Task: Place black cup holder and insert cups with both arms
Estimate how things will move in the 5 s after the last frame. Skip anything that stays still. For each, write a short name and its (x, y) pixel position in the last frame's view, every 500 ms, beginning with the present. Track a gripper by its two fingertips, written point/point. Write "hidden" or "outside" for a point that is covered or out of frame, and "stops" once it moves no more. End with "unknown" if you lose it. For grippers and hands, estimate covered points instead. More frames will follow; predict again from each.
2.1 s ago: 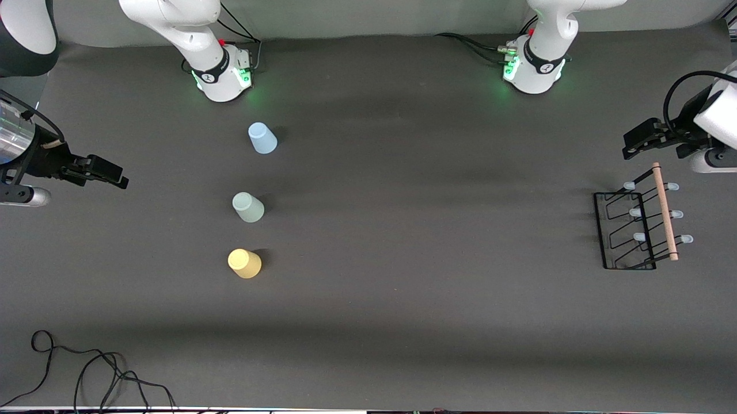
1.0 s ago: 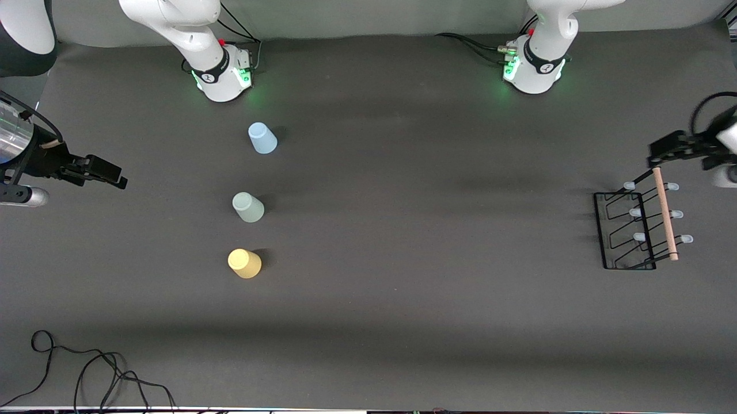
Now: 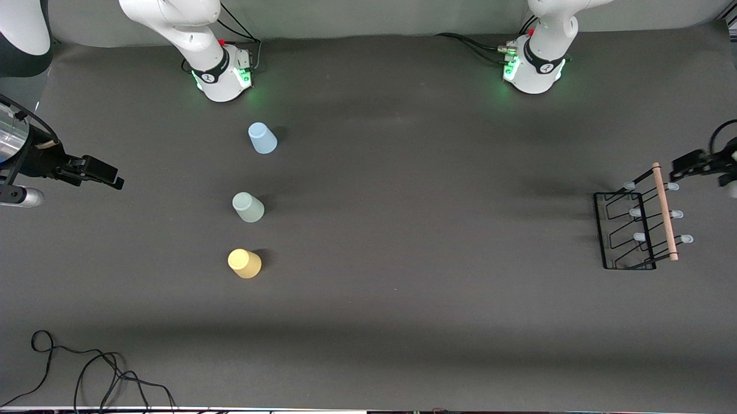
black wire cup holder with wooden handle: (640, 221) (640, 221) (640, 221) (644, 218) (675, 204) (643, 205) (548, 205) (435, 200) (349, 198) (347, 203) (344, 208)
robot's left gripper: (674, 178)/(719, 182) (657, 198)/(698, 203) (646, 211)/(679, 216) (661, 213)/(667, 214) (702, 195)/(709, 196) (686, 192)/(693, 192) (522, 198)/(529, 198) (373, 174)/(380, 174) (341, 176)/(347, 175) (334, 194)/(340, 193) (333, 197)/(343, 196)
robot's right gripper: (83, 182)/(121, 185) (83, 182)/(121, 186) (83, 182)/(121, 185) (84, 182)/(122, 185) (83, 182)/(121, 185) (83, 182)/(121, 185) (82, 181)/(120, 184) (80, 180)/(118, 184) (91, 178)/(128, 182) (152, 185)/(188, 191) (191, 195)/(224, 199)

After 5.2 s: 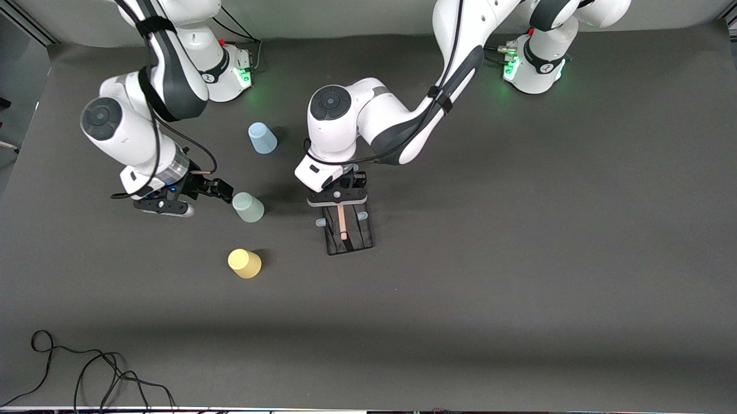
pale green cup: (248, 207) (248, 205) (248, 203) (248, 201) (244, 184) (275, 182) (306, 183) (312, 179) (319, 178) stops
robot's left gripper: (327, 198)/(346, 197) (369, 200)/(410, 200) (475, 170)/(524, 172) (570, 152)/(620, 151) (619, 149)/(669, 145) stops
robot's right gripper: (197, 197)/(229, 200) (225, 207)/(254, 209) (239, 209)/(267, 211) (237, 200)/(258, 202) (226, 181)/(248, 186) (277, 180)/(299, 187) (292, 181)/(313, 189) (297, 178)/(318, 187) (311, 169)/(332, 177) (296, 176)/(325, 188) (237, 214)/(268, 222)

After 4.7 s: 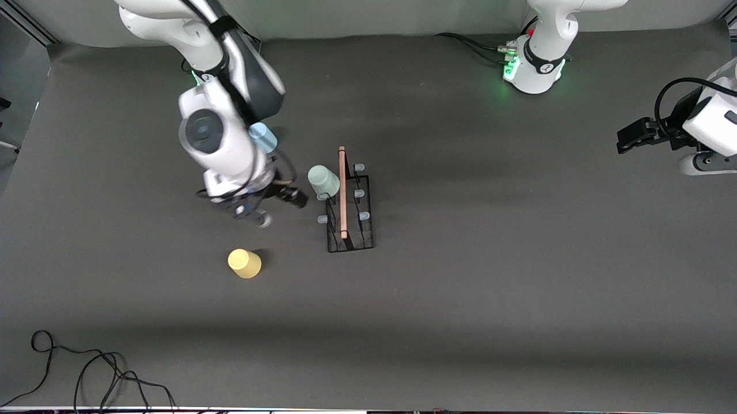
yellow cup: (244, 263) (244, 263) (244, 263) (244, 263) (242, 257) (258, 235) (300, 213) (319, 220) (326, 223) stops
robot's right gripper: (272, 192)/(302, 203) (216, 230)/(247, 238) (218, 249)/(247, 257) (225, 259)/(253, 266) (231, 259)/(250, 264) (236, 223)/(257, 232) (286, 207)/(305, 219) (306, 213)/(324, 226) (303, 211)/(328, 228) (227, 194)/(261, 210) (97, 169)/(138, 177)

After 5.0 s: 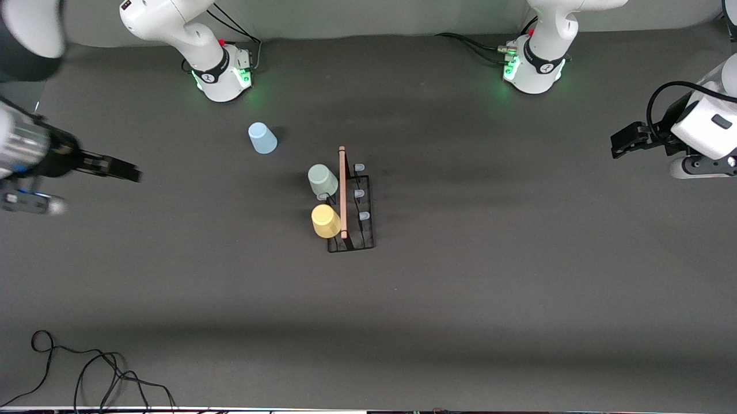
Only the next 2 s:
robot's right gripper: (94, 169)/(135, 176) (78, 167)/(122, 172) (76, 170)/(120, 176) (72, 171)/(114, 176) (66, 171)/(109, 174)

